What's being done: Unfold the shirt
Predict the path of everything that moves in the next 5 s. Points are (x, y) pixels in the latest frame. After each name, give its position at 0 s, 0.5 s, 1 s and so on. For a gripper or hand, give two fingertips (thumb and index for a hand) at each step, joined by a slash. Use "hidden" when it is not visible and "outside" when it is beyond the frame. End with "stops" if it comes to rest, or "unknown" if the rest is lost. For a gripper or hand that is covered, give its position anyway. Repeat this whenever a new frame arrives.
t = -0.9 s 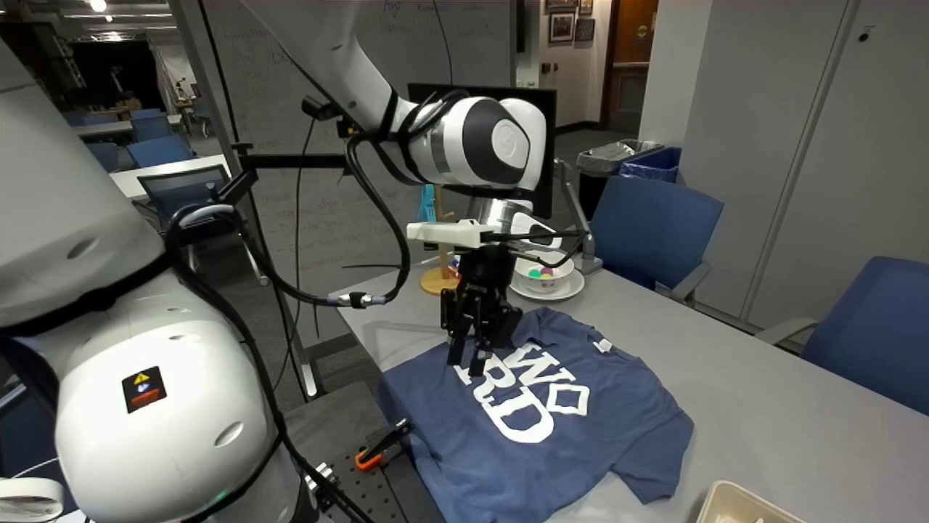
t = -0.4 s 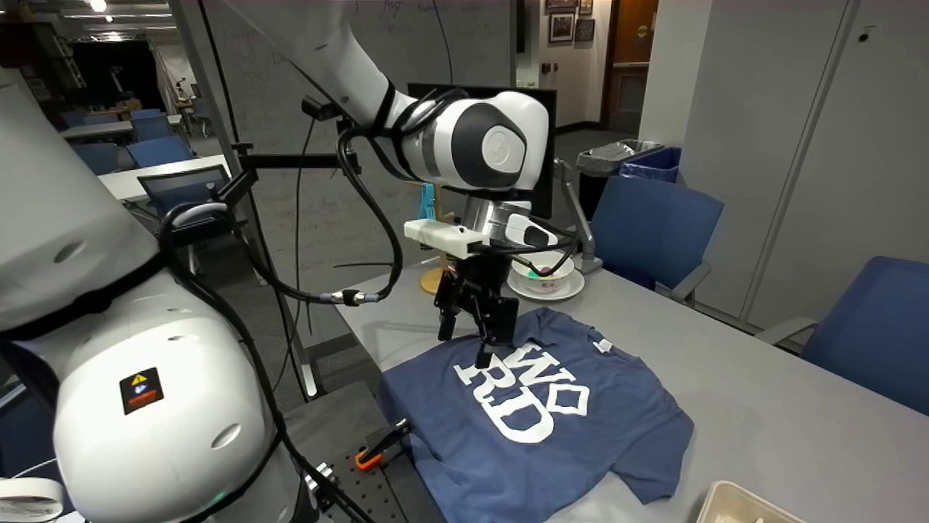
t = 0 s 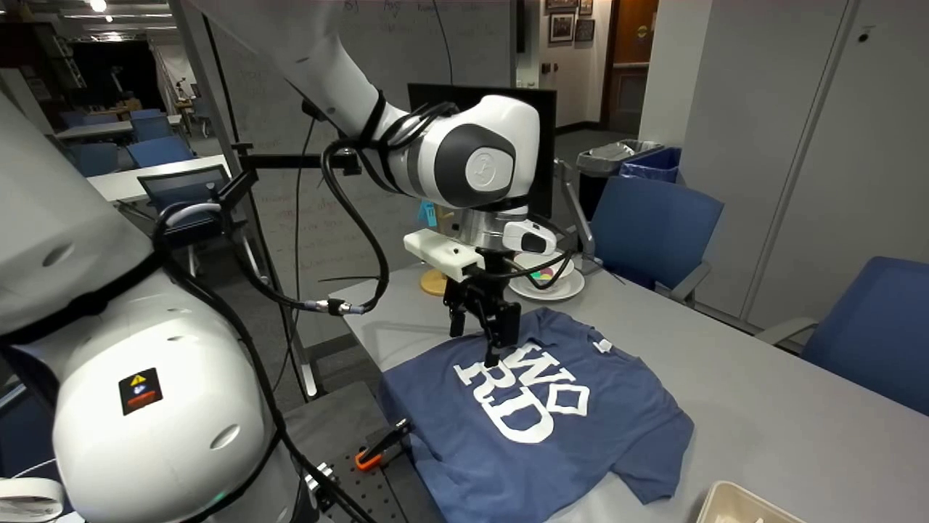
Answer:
human hand: outside outside outside outside (51, 371)/(61, 383) (39, 411)/(52, 424) outside outside outside outside outside
gripper: (492, 363)/(459, 337) (533, 340)/(501, 315) (538, 340)/(506, 316) (541, 347)/(509, 323) (546, 360)/(518, 336) (555, 379)/(528, 355) (573, 389)/(547, 364) (593, 390)/(567, 365) (623, 386)/(596, 361) (623, 384)/(596, 359) (607, 379)/(581, 353)

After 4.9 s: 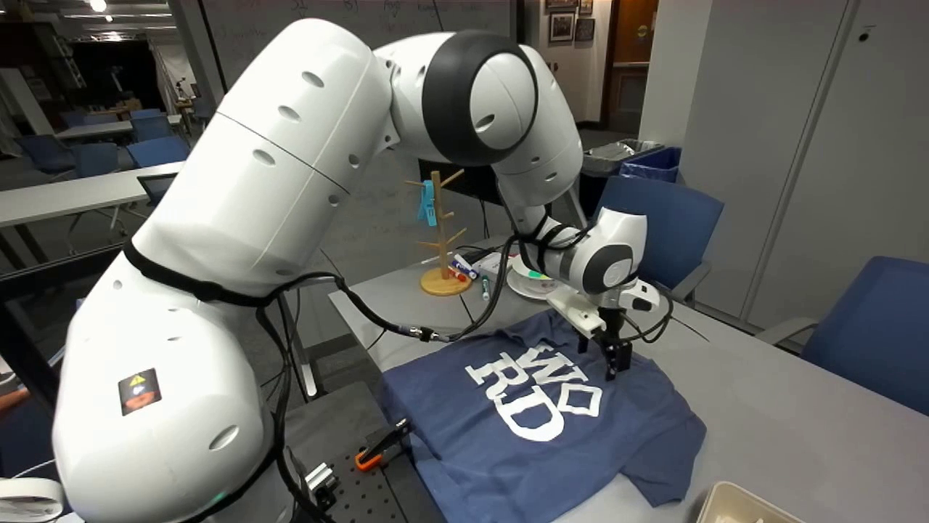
human hand: outside (44, 427)/(53, 443) (44, 418)/(57, 443) outside outside outside (46, 325)/(54, 344) outside outside outside outside
gripper: (610, 379)/(584, 354) (586, 399)/(561, 372) (580, 411)/(556, 383) (592, 401)/(568, 374) (607, 388)/(582, 363) (635, 376)/(610, 351) (634, 361)/(608, 337) (603, 332)/(577, 310) (566, 315)/(538, 294) (526, 301)/(498, 280) (519, 300)/(492, 279)

